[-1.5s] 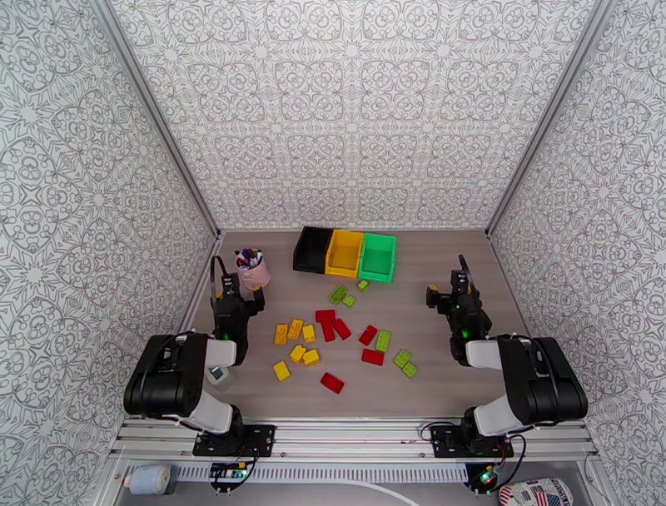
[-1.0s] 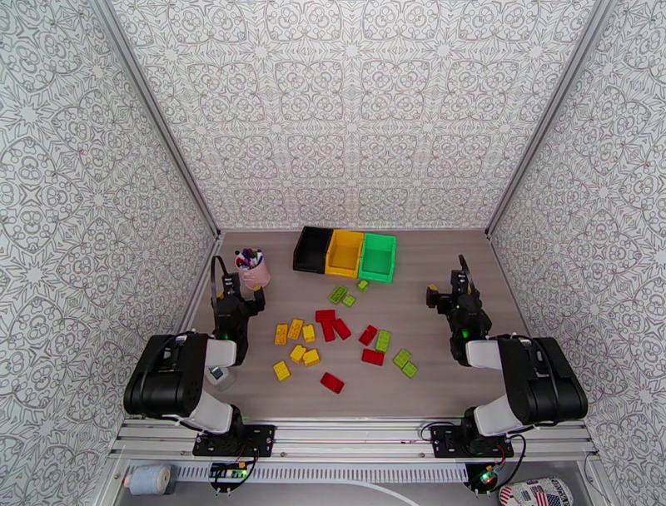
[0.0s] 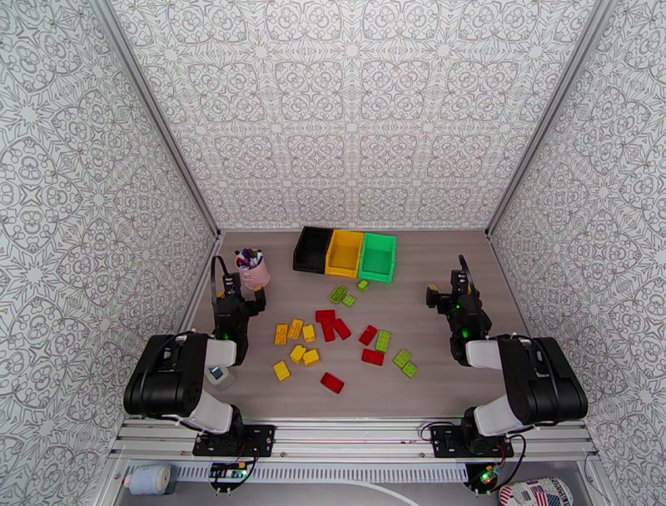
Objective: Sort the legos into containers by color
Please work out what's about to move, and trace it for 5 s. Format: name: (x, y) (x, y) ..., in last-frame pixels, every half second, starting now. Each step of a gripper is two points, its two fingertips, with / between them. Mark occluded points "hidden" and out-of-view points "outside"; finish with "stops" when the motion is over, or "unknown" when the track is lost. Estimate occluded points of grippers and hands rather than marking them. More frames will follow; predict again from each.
long green lego brick: (383, 340) (383, 340) (383, 340) (383, 340) (383, 340) (383, 340) (383, 340) (383, 340) (383, 340) (386, 341) (396, 323)
left gripper: (221, 294)/(259, 287) (213, 300)/(251, 298) (206, 307)/(242, 308) (246, 314)/(260, 339) (298, 322)/(285, 376) (303, 306)/(296, 337) (305, 302)/(297, 329) (312, 302)/(306, 329) (318, 301)/(311, 329) (322, 298)/(314, 325) (338, 273)/(329, 298)
right gripper: (433, 285)/(471, 287) (442, 305)/(476, 314) (452, 325)/(480, 340) (443, 346)/(468, 366) (430, 368)/(452, 391) (398, 352)/(421, 369) (368, 339)/(392, 351) (370, 338)/(393, 347) (375, 339)/(391, 345) (379, 339)/(393, 344) (390, 320)/(404, 325)

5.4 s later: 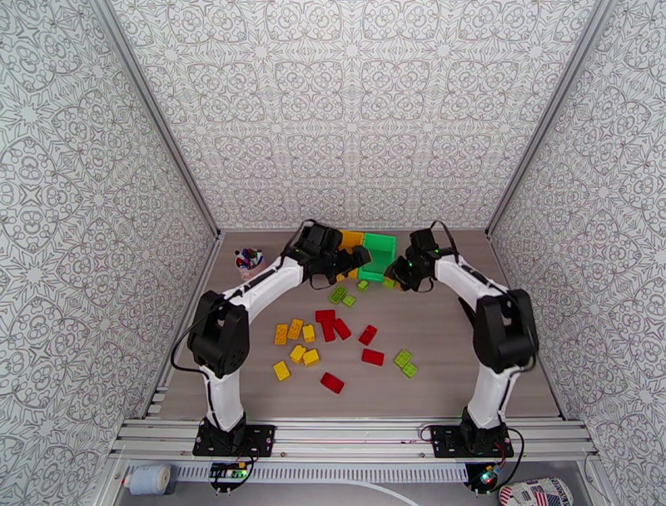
long green lego brick: (391, 279) (377, 244) (378, 260) stops
green lego brick: (402, 358) (402, 358) (402, 358) (402, 358) (402, 358) (400, 356) (396, 351) (392, 347) (385, 299) (382, 258) (378, 253)
left gripper: (350, 254)/(340, 279) (339, 245)/(330, 270) (331, 256)/(322, 280) (340, 276)/(333, 301) (345, 289)/(338, 313) (347, 297)/(339, 321) (345, 297)/(337, 321) (342, 297)/(335, 321) (346, 262)/(337, 286) (348, 239)/(343, 264) (349, 246)/(344, 271)
right gripper: (387, 274)/(399, 282) (378, 238)/(385, 251) (375, 238)/(387, 255) (395, 281)/(414, 297) (395, 323)/(415, 338) (393, 347)/(414, 361) (390, 343)/(407, 355) (386, 340)/(401, 349) (382, 292)/(394, 303) (382, 251)/(390, 264) (389, 256)/(400, 271)

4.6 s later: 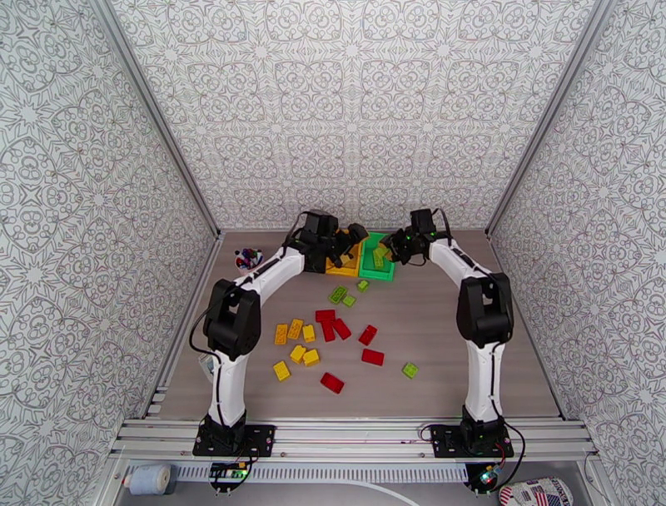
green lego brick: (381, 250) (377, 254) (374, 258) stops
square green lego brick: (410, 370) (410, 370) (410, 370) (410, 370) (410, 370) (410, 370) (407, 363) (398, 345) (390, 328) (383, 259) (373, 250)
left gripper: (348, 235)/(344, 260) (350, 249)/(344, 274) (352, 263)/(343, 288) (353, 276)/(343, 301) (352, 288)/(343, 313) (352, 300)/(343, 325) (350, 303)/(341, 328) (344, 294)/(336, 319) (339, 285)/(331, 309) (348, 246)/(339, 270) (342, 245)/(334, 269)
right gripper: (382, 244)/(389, 256) (390, 260)/(402, 274) (399, 276)/(416, 292) (403, 297)/(424, 314) (401, 325)/(424, 341) (400, 353)/(424, 369) (396, 362)/(420, 376) (390, 343)/(409, 354) (384, 324)/(399, 332) (382, 254)/(391, 265) (377, 235)/(390, 251)

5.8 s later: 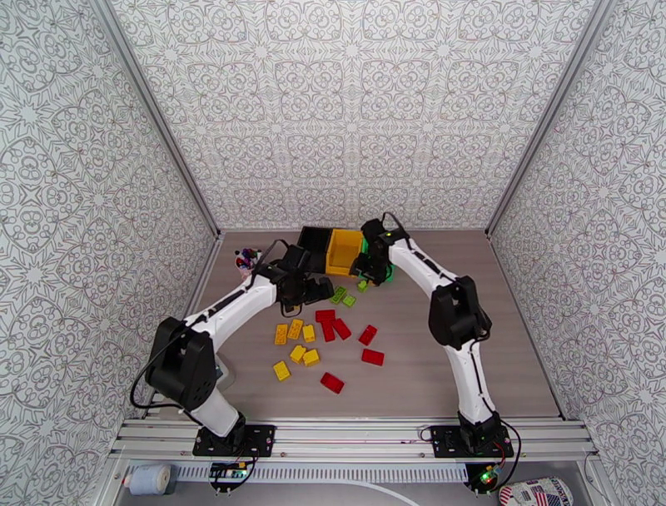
small green lego brick: (362, 284) (362, 285) (362, 286) (368, 292) (384, 284) (380, 260) stops
left gripper: (314, 285)/(309, 310) (314, 287)/(308, 311) (313, 288)/(308, 312) (316, 288)/(311, 312) (337, 268)/(331, 292) (334, 244)/(326, 268) (320, 258)/(313, 282) (305, 280)/(299, 306) (290, 303)/(285, 329) (305, 288)/(298, 313) (319, 274)/(311, 298)
right gripper: (353, 275)/(373, 285) (354, 279)/(371, 287) (356, 284)/(369, 289) (362, 289)/(375, 294) (377, 281)/(390, 286) (379, 244)/(393, 255) (368, 254)/(382, 263) (355, 278)/(370, 282) (342, 302)/(357, 301) (356, 292)/(370, 293) (369, 283)/(383, 285)

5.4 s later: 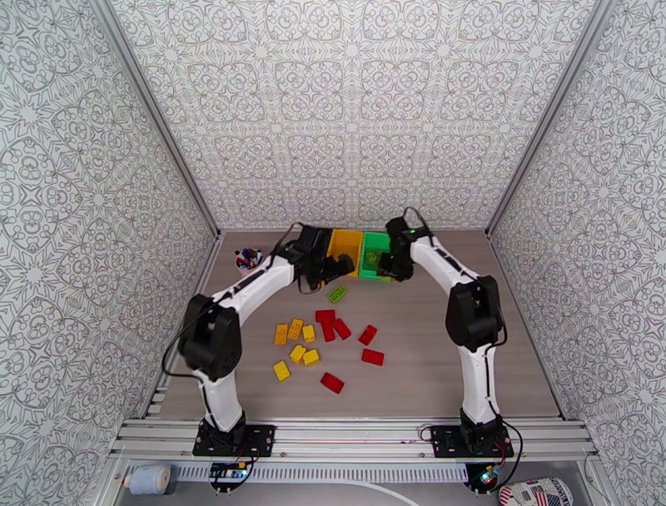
small green lego brick: (386, 277) (379, 267) (371, 257) stops
long green lego brick: (337, 295) (337, 295) (337, 295) (337, 295) (337, 295) hidden (351, 292) (353, 291) (356, 291) (357, 294) (369, 280)
left gripper: (331, 262)/(322, 285) (334, 257)/(328, 279) (337, 252)/(335, 273) (336, 276)/(345, 291) (332, 288)/(344, 298) (333, 292)/(342, 300) (342, 291)/(347, 300) (349, 288)/(353, 298) (351, 287)/(355, 298) (349, 282)/(354, 302) (336, 274)/(338, 298)
right gripper: (380, 275)/(393, 278) (381, 264)/(396, 273) (382, 254)/(399, 269) (389, 306)/(409, 317) (390, 328)/(411, 338) (389, 324)/(409, 335) (375, 300)/(392, 315) (362, 284)/(375, 301) (357, 283)/(367, 299) (359, 285)/(365, 297) (372, 270)/(379, 282)

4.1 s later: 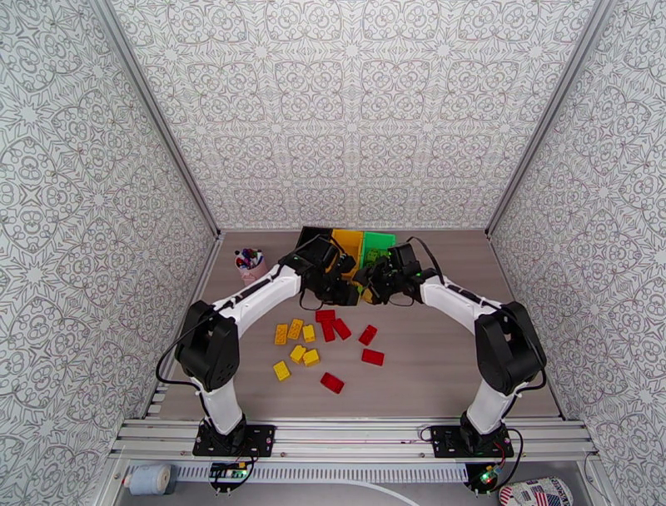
long green lego brick: (356, 292) (357, 295) (373, 276) (375, 251) stops
red lego brick: (367, 334) (367, 334) (367, 334) (367, 334) (367, 334) (367, 334) (367, 334) (367, 334) hidden (349, 300) (344, 266)
left gripper: (352, 287)/(355, 298) (349, 281)/(354, 303) (333, 272)/(334, 297) (309, 284)/(310, 309) (307, 289)/(308, 314) (327, 304)/(334, 325) (347, 319)/(359, 335) (360, 329)/(374, 341) (362, 332)/(373, 339) (352, 310)/(360, 318) (341, 261)/(346, 271)
right gripper: (357, 283)/(366, 299) (359, 285)/(365, 297) (376, 267)/(382, 278) (377, 231)/(387, 247) (381, 246)/(396, 262) (392, 282)/(411, 298) (403, 318)/(425, 334) (413, 340)/(437, 356) (419, 341)/(443, 359) (396, 330)/(417, 345) (375, 315)/(395, 327)

